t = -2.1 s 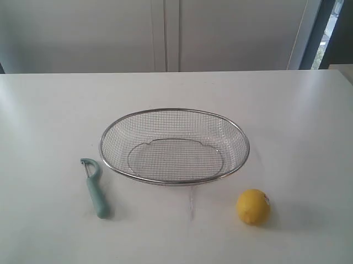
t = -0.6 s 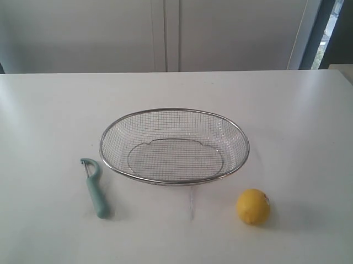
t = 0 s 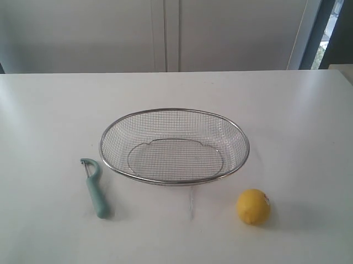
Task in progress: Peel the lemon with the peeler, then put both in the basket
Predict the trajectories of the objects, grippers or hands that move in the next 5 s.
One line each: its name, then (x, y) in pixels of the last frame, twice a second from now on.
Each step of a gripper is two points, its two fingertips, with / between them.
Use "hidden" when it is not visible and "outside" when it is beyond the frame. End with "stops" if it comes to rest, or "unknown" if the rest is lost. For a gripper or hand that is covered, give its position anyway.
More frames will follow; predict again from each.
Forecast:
robot's right gripper: outside outside outside outside outside outside (332, 132)/(332, 132) outside outside (331, 128)/(331, 128) (295, 132)/(295, 132)

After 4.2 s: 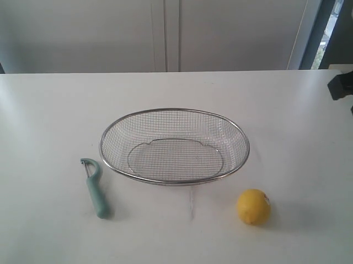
robot's right gripper: outside (313, 130)/(313, 130) (283, 134)/(283, 134) (242, 124)/(242, 124) (209, 127)/(209, 127) (167, 135)/(167, 135) (126, 146)/(127, 146) (103, 170)/(103, 170) (81, 184)/(81, 184) (80, 198)/(80, 198) (66, 203)/(88, 188)

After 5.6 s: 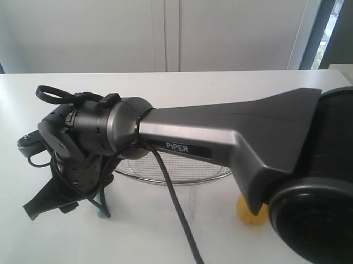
teal peeler: (95, 188) (95, 188) (95, 188) (95, 188) (95, 188) (95, 188) (95, 188) (91, 185) (82, 171) (78, 156) (86, 148)
robot's right gripper: (71, 208)/(94, 192) (78, 195)/(101, 181) (82, 203)/(105, 189) (82, 202)/(104, 188) (83, 205)/(105, 191) (85, 208)/(106, 194) (90, 207)/(104, 198) (91, 206)/(104, 198) (79, 186)/(93, 178) (75, 172)/(90, 165) (82, 165)/(97, 155)

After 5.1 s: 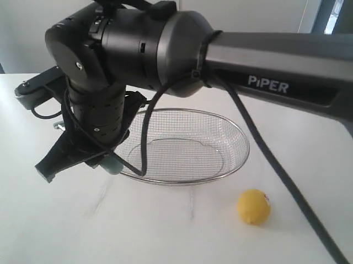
teal peeler: (89, 147) (122, 128) (182, 105) (266, 84) (312, 121) (326, 114) stops
robot's right gripper: (89, 166)/(103, 155) (124, 149)/(136, 135) (180, 125)/(193, 113) (265, 102)/(280, 93) (311, 140)/(328, 132) (322, 133)/(340, 126) stops

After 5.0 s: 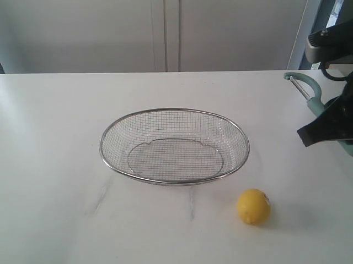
teal peeler: (326, 114) (326, 114) (326, 114) (326, 114) (326, 114) (326, 114) (329, 114) (334, 106) (315, 91) (314, 90) hidden
robot's left gripper: outside outside outside outside (48, 137)/(51, 138) (147, 158)/(148, 160) (231, 184)/(233, 186) (268, 210)/(270, 212) (256, 194)/(258, 196) (258, 192)/(262, 195) (245, 191)/(290, 217)
robot's right gripper: (323, 133)/(340, 126) (323, 133)/(340, 126) (322, 133)/(340, 126) (322, 133)/(340, 126) (322, 133)/(340, 126) (322, 133)/(340, 126) (322, 133)/(340, 126) (331, 128)/(349, 120) (312, 111)/(329, 104) (311, 109)/(328, 103) outside

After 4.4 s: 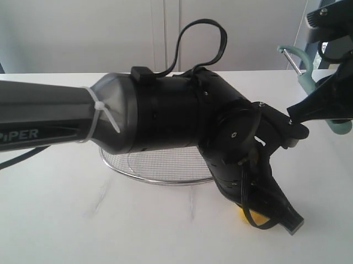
teal peeler: (314, 90) hidden hidden hidden hidden hidden hidden hidden hidden (334, 76) (304, 81)
yellow lemon: (254, 207) (257, 209) (261, 212) (262, 214) hidden hidden (206, 176) (127, 136) (47, 96) (60, 109) (87, 101)
robot's left gripper: (259, 192)/(261, 194) (240, 187)/(284, 215) (247, 196)/(290, 222) (248, 206)/(289, 231) (254, 206)/(287, 227) (240, 184)/(271, 212) (224, 163)/(247, 200) (133, 110)/(151, 143) (45, 65)/(71, 99) (48, 89)/(76, 111) (120, 114)/(132, 138)
robot's right gripper: (311, 109)/(328, 103) (342, 105)/outside outside outside outside outside outside outside outside (330, 96)/(349, 90) (307, 99)/(324, 94)

